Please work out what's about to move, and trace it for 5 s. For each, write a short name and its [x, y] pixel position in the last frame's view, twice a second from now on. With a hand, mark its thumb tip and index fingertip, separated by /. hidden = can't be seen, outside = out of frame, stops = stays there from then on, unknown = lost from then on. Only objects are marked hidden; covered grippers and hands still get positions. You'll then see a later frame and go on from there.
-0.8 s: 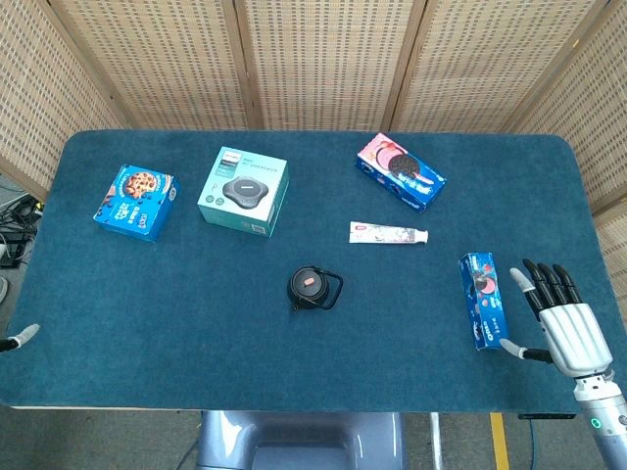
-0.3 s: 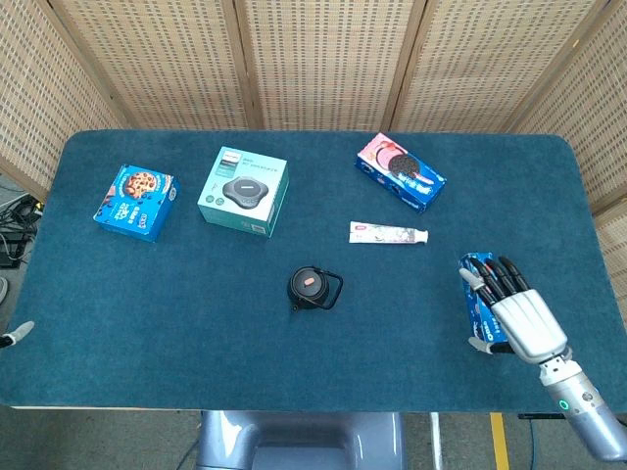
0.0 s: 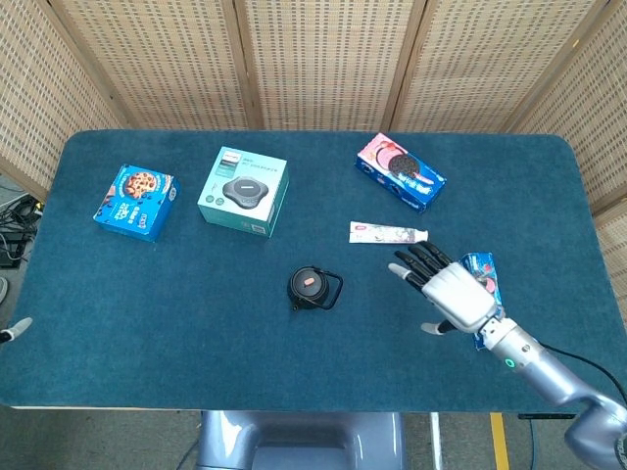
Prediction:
small black teapot: [312, 288] [312, 288] [312, 288] [312, 288] [312, 288] [313, 289] [314, 294] [315, 297] [316, 297] [318, 296] [333, 295]
right robot hand: [422, 326]/[389, 265] [388, 325]/[356, 278] [362, 326]/[330, 291] [359, 333]/[326, 299] [353, 336]/[320, 305] [355, 337]/[323, 308] [357, 335]/[326, 308] [360, 336]/[329, 309] [359, 330]/[331, 309] [357, 325]/[333, 307] [343, 323]/[336, 301]

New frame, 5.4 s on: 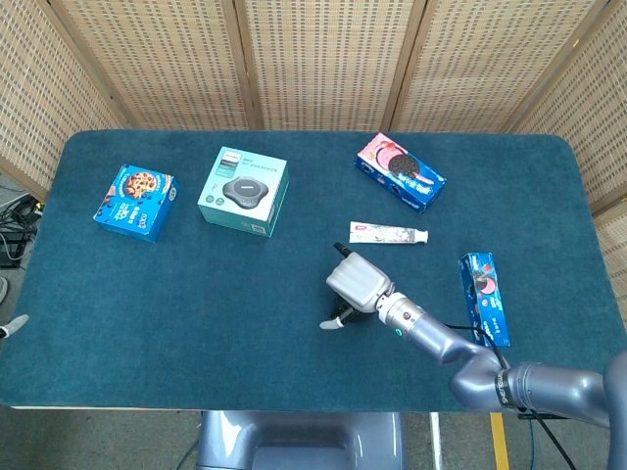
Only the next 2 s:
right robot hand: [320, 326]/[341, 296] [312, 316]/[346, 293] [327, 295]/[339, 291] stops

